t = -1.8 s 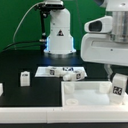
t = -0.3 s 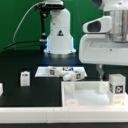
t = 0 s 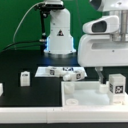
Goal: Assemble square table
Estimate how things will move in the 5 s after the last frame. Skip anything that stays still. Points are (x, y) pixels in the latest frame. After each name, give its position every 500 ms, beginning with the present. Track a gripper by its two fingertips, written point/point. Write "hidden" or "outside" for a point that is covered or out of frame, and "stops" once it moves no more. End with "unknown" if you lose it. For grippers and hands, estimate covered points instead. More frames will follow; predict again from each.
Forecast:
gripper: (106, 84)/outside (113, 83)/(125, 84) (111, 83)/(121, 85) (111, 82)/(117, 85) (108, 80)/outside (104, 82)/outside (107, 82)/(127, 82) (111, 82)/(123, 83) (117, 81)/(123, 84) (119, 81)/(124, 84) (110, 81)/outside

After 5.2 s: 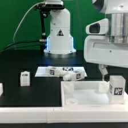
gripper: (109, 82)/outside (106, 84)/outside (112, 83)/(123, 85) (113, 83)/(117, 87) (113, 82)/(119, 87) (107, 82)/outside (107, 84)/outside (113, 85)/(124, 87) (116, 84)/(123, 88) (121, 85)/(121, 89) (120, 82)/(121, 90)

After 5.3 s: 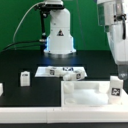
white table leg: (74, 76) (74, 76) (74, 76) (74, 76) (74, 76) (74, 76) (74, 76) (74, 76) (75, 76) (81, 76) (86, 76)
gripper: (119, 71)/(123, 78) (117, 73)/(122, 80) (103, 63)/(115, 68) (92, 65)/(105, 69) (86, 65)/(102, 69) (73, 66)/(86, 69) (71, 67)/(84, 70) (68, 73)/(79, 77) (70, 74)/(79, 77) (80, 74)/(83, 76) (88, 73)/(87, 76)

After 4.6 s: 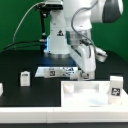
white table leg: (83, 76) (87, 76) (92, 76) (96, 76) stops
gripper: (83, 73)/(85, 76) (88, 73)/(87, 76) (92, 74)/(88, 77) (98, 74)/(93, 76) (99, 73)/(91, 78) (104, 64)/(103, 71) (101, 65)/(108, 71) (102, 64)/(118, 68) (99, 68)/(118, 69) (99, 73)/(116, 70) (98, 73)/(113, 70)

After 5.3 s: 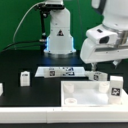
white table leg: (97, 76) (97, 76) (97, 76) (97, 76) (97, 76) (97, 76) (97, 76) (97, 76) (92, 70) (88, 64) (87, 63)
gripper: (97, 71)/(112, 68) (98, 69)/(112, 68) (100, 73)/(113, 71) (97, 72)/(111, 70) (97, 71)/(110, 70) (98, 77)/(110, 73) (97, 78)/(110, 75) (96, 78)/(107, 76) (94, 72)/(101, 71) (83, 60)/(92, 59) (84, 60)/(93, 59)

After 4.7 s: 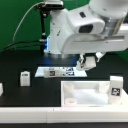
white table leg: (116, 91) (116, 91) (116, 91) (116, 91) (116, 91) (116, 91) (115, 91) (113, 91) (110, 91) (108, 91) (108, 91)
white table leg: (87, 64) (86, 63) (79, 66) (70, 72) (67, 75) (67, 78) (70, 81) (70, 86) (67, 88) (66, 88) (66, 88)
white square tabletop: (92, 94) (92, 94) (92, 94) (92, 94) (92, 94) (92, 94) (91, 94) (90, 94) (86, 94) (85, 94) (85, 94)
gripper: (84, 61)/(93, 61) (83, 57)/(94, 55) (74, 60)/(85, 59) (60, 61)/(72, 62) (60, 67)/(71, 66) (60, 68)/(72, 68) (64, 73)/(76, 72) (66, 77)/(77, 77) (60, 80)/(71, 80) (54, 80)/(78, 80) (55, 83)/(81, 80)

